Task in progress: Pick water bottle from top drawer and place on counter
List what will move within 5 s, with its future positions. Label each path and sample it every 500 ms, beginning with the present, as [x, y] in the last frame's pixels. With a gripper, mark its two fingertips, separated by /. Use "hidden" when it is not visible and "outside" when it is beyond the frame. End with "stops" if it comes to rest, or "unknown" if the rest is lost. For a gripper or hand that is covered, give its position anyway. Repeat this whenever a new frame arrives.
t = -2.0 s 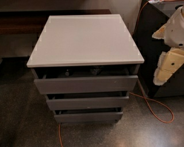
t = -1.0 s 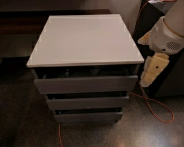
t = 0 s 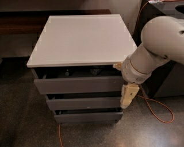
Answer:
clear water bottle with red-trimmed label: [70, 64] [70, 64] [70, 64] [70, 64] [70, 64] [70, 64] [70, 64] [70, 64] [70, 65] [70, 67] [70, 70]
gray drawer: [86, 75] [86, 75] [86, 75] [86, 75] [86, 75] [86, 75] [86, 75] [86, 75] [86, 77] [86, 79] [86, 82]
plastic bottle with blue and white label: [100, 66] [100, 66] [100, 66] [100, 66] [100, 66] [100, 66] [100, 66] [100, 66] [100, 67] [100, 69] [100, 72]
robot gripper with yellow fingers: [113, 66]/[123, 107] [110, 71]/[120, 111] [109, 70]/[118, 110] [106, 71]/[116, 106] [104, 71]/[113, 103] [104, 70]/[112, 100] [103, 69]/[110, 98] [102, 72]/[107, 93] [102, 76]/[106, 91] [103, 80]/[106, 92] [104, 84]/[106, 96]

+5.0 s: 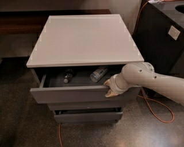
robot gripper with yellow fingers: [104, 84]/[106, 96] [104, 86]/[106, 99] [104, 87]/[106, 100] [104, 87]/[106, 100] [103, 87]/[106, 100] [103, 87]/[105, 100] [103, 87]/[105, 100] [100, 82]/[106, 106] [96, 79]/[106, 116] [96, 75]/[104, 105] [99, 73]/[101, 85]

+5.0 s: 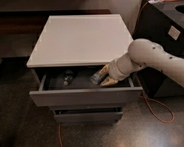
clear water bottle with red-trimmed label: [69, 72] [69, 72] [69, 72] [69, 73] [69, 74] [69, 75] [69, 79] [68, 83] [68, 87] [68, 90] [67, 93]
gray drawer: [86, 84] [86, 84] [86, 84] [86, 85] [86, 86] [86, 87] [86, 90] [86, 93] [87, 97] [87, 100] [87, 103]
plastic bottle with blue and white label: [101, 74] [101, 74] [101, 74] [101, 75] [101, 75] [101, 77] [102, 80] [102, 84] [103, 88] [103, 92] [103, 95]
beige paper bowl: [91, 61] [91, 61] [91, 61] [92, 61] [92, 62] [92, 63] [92, 66] [92, 69] [93, 73] [93, 75] [93, 78]
robot gripper with yellow fingers: [99, 73]/[101, 85] [100, 75]/[101, 78] [99, 79]/[100, 81] [98, 82]/[99, 84] [97, 86]/[98, 88] [96, 89]/[98, 92] [96, 94]/[97, 96] [97, 100]/[98, 102] [100, 105]/[102, 108] [103, 110]/[105, 112] [106, 114]/[108, 117]

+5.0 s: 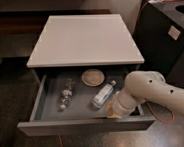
robot gripper with yellow fingers: [106, 114]/[108, 117] [102, 107]/[103, 109] [97, 99]/[99, 102] [90, 93]/[95, 97] [77, 88]/[92, 98] [65, 83]/[89, 99] [54, 81]/[87, 98] [53, 82]/[86, 97] [52, 85]/[85, 96] [51, 87]/[82, 96] [51, 90]/[79, 97]

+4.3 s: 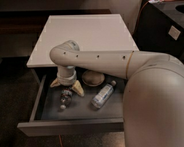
clear water bottle with red-trimmed label: [67, 93] [67, 93] [67, 93] [66, 93] [67, 92] [67, 91] [66, 90] [64, 90] [66, 82] [71, 70] [76, 57]
robot gripper with yellow fingers: [51, 86]/[83, 95] [51, 89]/[80, 96] [50, 91]/[78, 97] [53, 94]/[73, 98] [58, 96]/[70, 99] [57, 95]/[70, 98] [55, 95]/[69, 99] [53, 95]/[67, 100] [55, 87]/[70, 92] [61, 76]/[76, 80] [66, 65]/[81, 68]

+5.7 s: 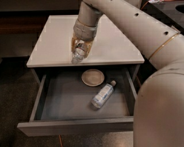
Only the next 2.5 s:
clear water bottle with red-trimmed label: [81, 47] [83, 45] [82, 44] [80, 44] [75, 44] [72, 44]
robot gripper with yellow fingers: [73, 53]/[85, 57] [75, 49]/[86, 53] [74, 48]/[85, 51] [72, 47]/[83, 51] [66, 41]/[87, 52] [60, 35]/[91, 52]

